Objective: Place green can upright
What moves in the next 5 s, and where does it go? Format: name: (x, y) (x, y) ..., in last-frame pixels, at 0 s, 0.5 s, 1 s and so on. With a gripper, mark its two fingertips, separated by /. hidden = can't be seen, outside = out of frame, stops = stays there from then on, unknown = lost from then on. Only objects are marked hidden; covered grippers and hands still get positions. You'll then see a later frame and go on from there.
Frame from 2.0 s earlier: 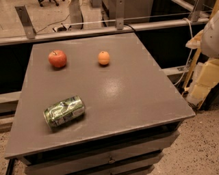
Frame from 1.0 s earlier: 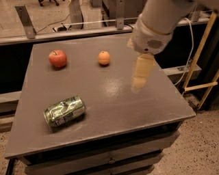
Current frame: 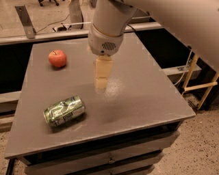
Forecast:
green can: (64, 111) (64, 111) (64, 111) (64, 112) (65, 112) (65, 112) (62, 111) (63, 102) (66, 81) (68, 59) (69, 52)
robot gripper: (101, 92)/(89, 49) (74, 105)/(58, 62) (62, 118)/(48, 76) (57, 128)/(45, 88) (57, 129)/(47, 94) (57, 130)/(49, 100) (57, 129)/(49, 108) (57, 120)/(49, 100) (59, 99)/(50, 79) (60, 77)/(51, 57) (60, 71)/(51, 51)

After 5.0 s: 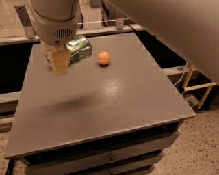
green can: (69, 52) (74, 59) (83, 63) (89, 62) (90, 62) (104, 57) (118, 52) (125, 51) (127, 58) (123, 68) (120, 77)
robot gripper: (60, 71)/(51, 51) (64, 75)/(57, 54) (72, 77)/(66, 56) (76, 75)/(72, 54) (78, 74)/(74, 53) (93, 66)/(91, 45) (108, 58)/(108, 37) (117, 55)/(118, 35) (123, 60)/(123, 40) (120, 68)/(119, 49) (118, 76)/(116, 58)

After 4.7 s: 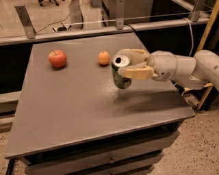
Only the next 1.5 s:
green can: (121, 71) (120, 80) (120, 87) (120, 90)
robot gripper: (118, 71)/(118, 53) (117, 79)/(115, 61) (117, 85)/(114, 68) (118, 90)/(114, 71)

